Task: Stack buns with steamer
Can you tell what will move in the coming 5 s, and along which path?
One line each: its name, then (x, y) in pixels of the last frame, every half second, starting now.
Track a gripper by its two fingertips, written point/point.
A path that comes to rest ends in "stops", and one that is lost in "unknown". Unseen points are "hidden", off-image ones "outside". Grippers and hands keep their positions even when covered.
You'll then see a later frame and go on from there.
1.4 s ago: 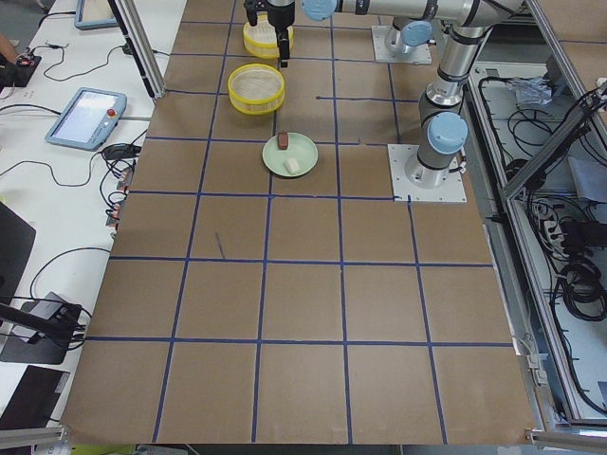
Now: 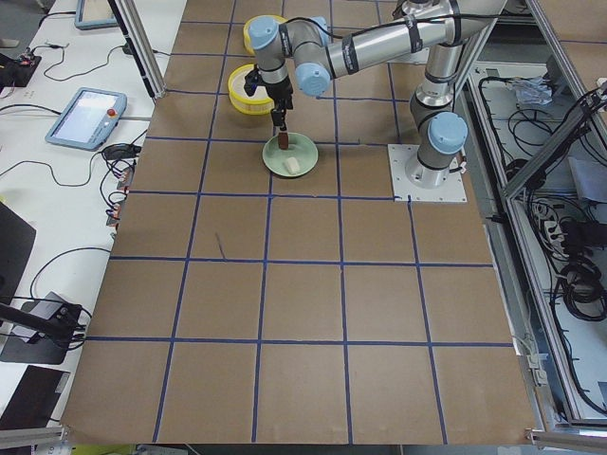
white bun: (292, 166) (292, 166) (292, 166) (283, 145) (271, 119) (259, 93) (256, 91) (256, 93) hidden hidden hidden
yellow steamer basket: (268, 36) (268, 36) (268, 36) (268, 36) (268, 36) (268, 36) (268, 36) (264, 31) (254, 29) (246, 31) (249, 47)
right gripper: (283, 134)/(283, 128) (284, 149)/(284, 143) (286, 164)/(285, 157) (279, 146)/(278, 140) (269, 121)/(269, 114) (260, 95)/(260, 89) (259, 92)/(259, 85) (265, 105)/(264, 98) (273, 126)/(272, 119) (277, 140)/(277, 132) (271, 126)/(271, 119)
left gripper: outside outside outside outside outside (270, 22)/(270, 17) (271, 21)/(271, 18) (266, 16)/(266, 13) (258, 13)/(258, 10) (253, 15)/(253, 11) (257, 28)/(257, 25)

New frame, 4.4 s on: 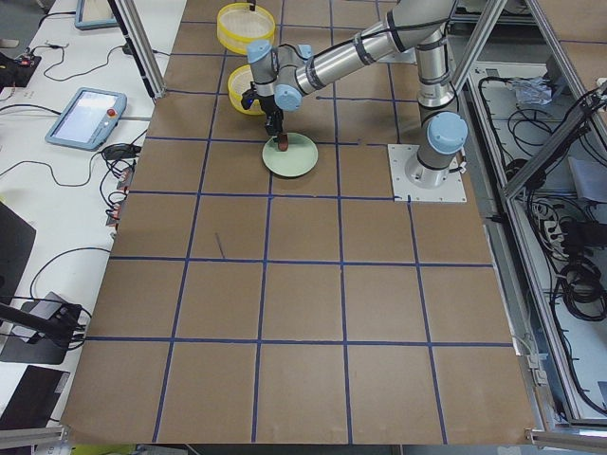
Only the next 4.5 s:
brown bun: (283, 140) hidden hidden hidden hidden (255, 73) stops
yellow steamer basket: (246, 27) (248, 43) (251, 59) (253, 72) stops
right gripper: (279, 143)/(278, 136) (273, 130)/(272, 122) (266, 116)/(266, 109) (261, 102)/(261, 95) (259, 86)/(259, 79) (261, 74)/(262, 67) (274, 69)/(275, 62) (282, 67)/(283, 61) (283, 71)/(284, 65) (285, 75)/(285, 69)
left gripper: (252, 11)/(252, 8) (256, 25)/(256, 21) (260, 38)/(260, 35) (263, 49)/(263, 46) (263, 52)/(263, 49) (263, 54)/(263, 51) (263, 55)/(263, 50) (264, 55)/(264, 49) outside outside

